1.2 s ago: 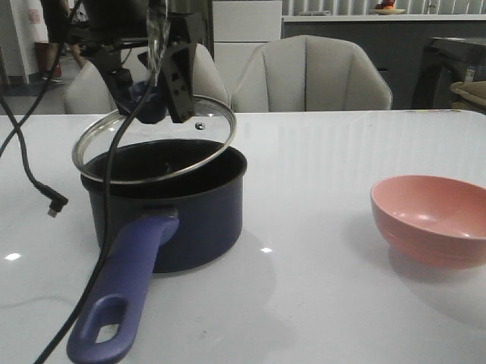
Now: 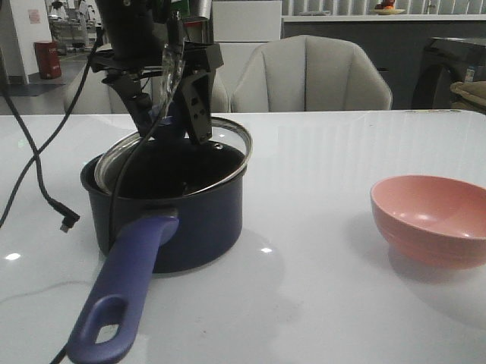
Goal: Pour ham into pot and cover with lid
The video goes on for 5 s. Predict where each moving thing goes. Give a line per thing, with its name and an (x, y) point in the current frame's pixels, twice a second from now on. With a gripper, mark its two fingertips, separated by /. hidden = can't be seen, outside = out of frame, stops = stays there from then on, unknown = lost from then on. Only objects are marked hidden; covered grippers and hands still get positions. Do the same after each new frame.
glass pot lid with blue knob: (173, 154) (169, 157) (162, 157) (157, 157) (160, 159) (163, 161) stops
black robot gripper: (150, 138)/(200, 141) (144, 137)/(200, 145) (137, 133)/(192, 143) (133, 130)/(189, 140) (135, 134)/(192, 144) (137, 139)/(195, 147) (129, 119)/(195, 130) (112, 55)/(177, 71) outside outside outside

